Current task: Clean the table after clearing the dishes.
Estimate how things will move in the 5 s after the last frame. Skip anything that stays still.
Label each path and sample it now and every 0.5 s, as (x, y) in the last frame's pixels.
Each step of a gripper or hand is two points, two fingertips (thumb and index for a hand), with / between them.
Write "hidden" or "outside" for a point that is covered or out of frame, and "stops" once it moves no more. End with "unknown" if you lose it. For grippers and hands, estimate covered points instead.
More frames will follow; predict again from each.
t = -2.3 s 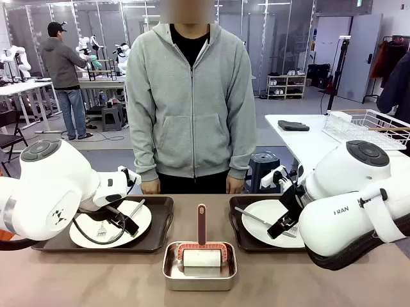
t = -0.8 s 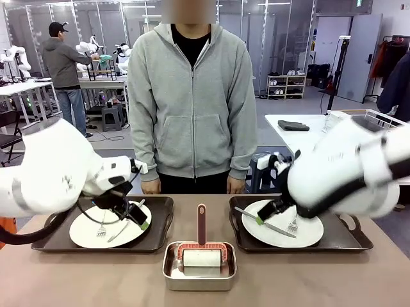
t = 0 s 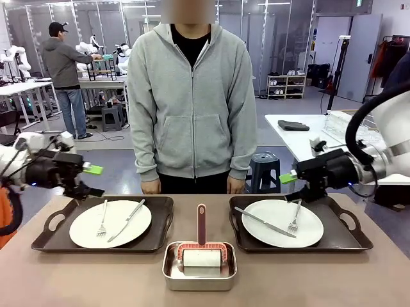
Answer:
dark brown tray: (297, 223) (297, 223) (297, 223) (297, 223) (297, 223) (297, 223) (296, 221) (287, 206) (281, 175) (294, 152) (307, 143)
white plate: (283, 223) (283, 223) (283, 223) (283, 223) (283, 223) (283, 223) (282, 222) (277, 207) (278, 175) (295, 152) (308, 143)
silver knife: (266, 223) (266, 223) (266, 223) (266, 223) (266, 223) (266, 223) (266, 222) (265, 209) (273, 179) (295, 156) (306, 148)
silver fork: (296, 216) (296, 216) (296, 216) (296, 216) (296, 216) (296, 216) (295, 214) (286, 199) (280, 169) (293, 149) (300, 141)
hand on the left: (159, 193)/(155, 199) (158, 193)/(154, 199) (157, 193)/(153, 199) (156, 193)/(152, 199) (185, 187)/(184, 192) (221, 193)/(218, 200) (232, 202)/(227, 210) (228, 199)/(224, 204) (240, 181)/(234, 184) (276, 160)/(271, 164) (297, 152)/(292, 156)
hand on the right: (228, 191)/(232, 196) (227, 191)/(231, 196) (226, 190)/(229, 195) (224, 190)/(228, 194) (235, 188)/(239, 193) (297, 190)/(303, 197) (325, 194)/(336, 198) (302, 184)/(312, 183) (275, 155)/(281, 153) (274, 137)/(278, 136) (277, 130)/(282, 130)
robot's left gripper: (100, 174)/(103, 194) (34, 182)/(38, 205) outside stops
robot's right gripper: (287, 200)/(282, 181) (351, 211)/(350, 185) outside outside outside outside outside outside outside (379, 201)/(374, 177) (305, 182)/(293, 171)

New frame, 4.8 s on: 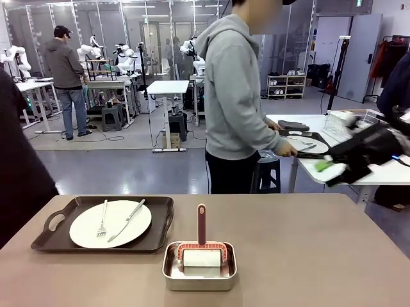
dark brown tray: (302, 144) (313, 141) stops
white plate: (304, 145) (313, 141) stops
silver knife: (306, 148) hidden (319, 142) (319, 142) (319, 142) hidden hidden hidden hidden hidden hidden
silver fork: (300, 141) hidden (311, 137) (311, 137) hidden (311, 137) stops
hand on the left: (297, 152)/(292, 156) outside (300, 147)/(295, 151) (316, 136)/(310, 141) (322, 139)/(317, 145) outside outside outside outside outside outside
robot's right gripper: (332, 187)/(322, 169) (279, 188)/(266, 186) (254, 205)/(244, 212) (257, 204)/(247, 210) (255, 203)/(246, 210) (232, 203)/(227, 212) (211, 212)/(210, 222) (204, 217)/(203, 226) (204, 224)/(204, 230) (203, 226)/(203, 228) (201, 225)/(201, 226)

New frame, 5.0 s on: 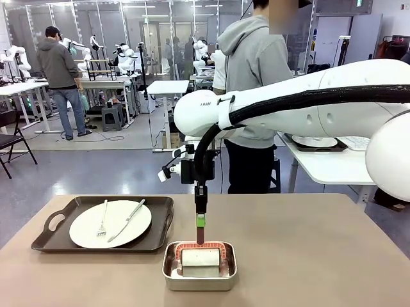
pink lint roller: (201, 246) (204, 216) (205, 201) (211, 202) (239, 205) (253, 209) (262, 212) (261, 218) (258, 226) (270, 228) (297, 229)
white plate: (315, 140) (315, 140) (315, 140) (315, 140) (315, 140) (315, 140) (315, 140) (313, 138) (306, 128) (311, 120) (316, 119)
silver fork: (311, 137) (313, 138) (306, 114) hidden hidden hidden (331, 125) hidden hidden hidden hidden
dark grey cloth: hidden hidden (301, 114) (306, 106) hidden hidden hidden (296, 112) (303, 109) (307, 113) (307, 113)
hand on the left: outside (310, 133)/(306, 139) (308, 110)/(308, 117) (306, 101)/(308, 106) outside outside (324, 132)/(321, 139) (314, 138)/(312, 144) (310, 125)/(307, 130) (311, 118)/(308, 123) (311, 117)/(307, 123)
hand on the right: outside outside outside (307, 100)/(314, 105) outside outside outside outside (297, 107)/(302, 109) outside (304, 109)/(309, 109)
robot's right gripper: (201, 225)/(201, 226) (205, 193)/(203, 195) (208, 180)/(205, 182) (213, 179)/(210, 180) (259, 194)/(256, 191) (277, 207)/(274, 202) (280, 206)/(277, 202) (279, 209)/(276, 205) (274, 222)/(271, 217) (283, 224)/(280, 219) (314, 224)/(312, 219)

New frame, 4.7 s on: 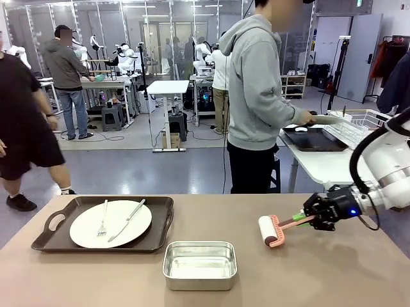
pink lint roller: (279, 229) (309, 230) (337, 231) (357, 231) (365, 224) (371, 214) (373, 214) (373, 215) (373, 215) (373, 215) (359, 206)
white plate: (318, 120) (314, 119) (307, 118) (317, 119) (355, 102) (378, 104) (377, 113) (377, 117) stops
dark grey cloth: (307, 116) (307, 111) (312, 110) (300, 111) (293, 111) hidden hidden hidden hidden (293, 125) (293, 125)
hand on the left: (315, 118)/(311, 123) (307, 116)/(304, 122) (304, 115)/(302, 121) (313, 116)/(308, 122) (352, 102)/(348, 110) (379, 100)/(378, 109) (383, 110)/(380, 120) (352, 128)/(346, 136) (282, 153)/(279, 160) (263, 153)/(264, 160) (262, 149)/(265, 154)
hand on the right: outside (304, 109)/(309, 109) (304, 109)/(311, 107) (295, 106)/(300, 107) outside outside outside outside outside outside outside
robot's right gripper: (294, 224)/(292, 219) (328, 225)/(325, 220) (356, 225)/(353, 220) (376, 222)/(372, 218) (382, 218)/(377, 214) (389, 199)/(384, 197) (391, 202)/(385, 199) (391, 202)/(385, 199) (391, 202)/(385, 199) (391, 202)/(385, 199) (383, 197)/(377, 194)

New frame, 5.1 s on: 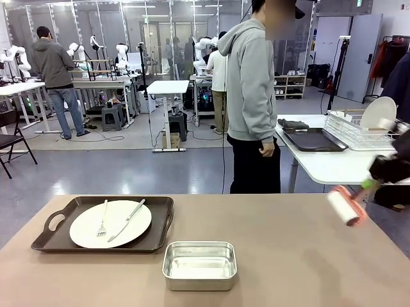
pink lint roller: (352, 201) (273, 184) (223, 217) (214, 224) (209, 230) (200, 241) (197, 246) stops
hand on the left: (260, 150)/(263, 155) (261, 146)/(264, 151) outside (165, 171)/(163, 177) (173, 176)/(170, 180) (177, 184)/(173, 188) (167, 189)/(163, 193) (153, 190)/(150, 194) (153, 191)/(150, 196) (157, 192)/(153, 197) (158, 192)/(154, 197)
hand on the right: outside outside (261, 150)/(264, 152) (242, 161)/(247, 161) (237, 172)/(241, 173) (244, 185)/(248, 188) (237, 191)/(240, 195) (225, 192)/(228, 197) stops
robot's right gripper: (371, 189)/(366, 187) (279, 166)/(276, 168) (216, 201)/(215, 206) (213, 203)/(213, 207) (210, 207)/(210, 211) (198, 220)/(198, 225) (195, 227)/(195, 231) (197, 227)/(197, 231) (198, 225)/(198, 231) (203, 215)/(203, 229) (201, 205)/(200, 223)

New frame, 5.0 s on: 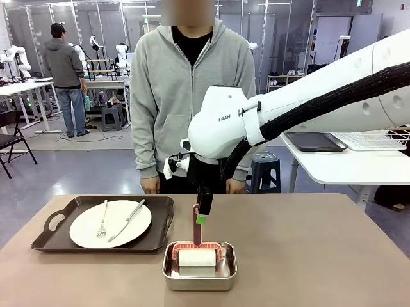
dark brown tray: (107, 224) (107, 224) (107, 224) (107, 224) (107, 224) (107, 224) (107, 224) (107, 224) (127, 215) (152, 202) (199, 185)
white plate: (111, 224) (111, 224) (111, 224) (111, 224) (111, 224) (111, 224) (111, 224) (111, 224) (130, 214) (154, 202) (199, 184)
silver knife: (127, 221) (127, 221) (127, 221) (127, 221) (127, 221) (127, 221) (127, 221) (127, 221) (144, 212) (166, 200) (208, 183)
silver fork: (103, 220) (103, 220) (103, 220) (103, 220) (103, 220) (103, 220) (103, 220) (103, 220) (122, 211) (146, 199) (190, 184)
hand on the left: (158, 192)/(154, 197) (158, 192)/(154, 197) (157, 192)/(153, 197) (155, 192)/(151, 198) (152, 193)/(148, 199) (148, 193)/(144, 198) (128, 191)/(124, 197) (79, 186)/(76, 191) (87, 181)/(84, 187) (112, 177)/(106, 183) (151, 171)/(145, 177)
hand on the right: (227, 192)/(231, 197) (227, 192)/(231, 197) (227, 192)/(231, 197) (225, 192)/(229, 197) (223, 192)/(227, 198) (220, 192)/(224, 198) (202, 189)/(206, 193) (185, 190)/(189, 197) (191, 186)/(196, 194) (202, 181)/(208, 187) (227, 169)/(234, 173)
robot's right gripper: (201, 205)/(200, 223) (202, 204)/(201, 222) (202, 204)/(201, 223) (202, 205)/(201, 223) (218, 185)/(209, 193) (269, 189)/(269, 174) (357, 203)/(369, 178) outside outside stops

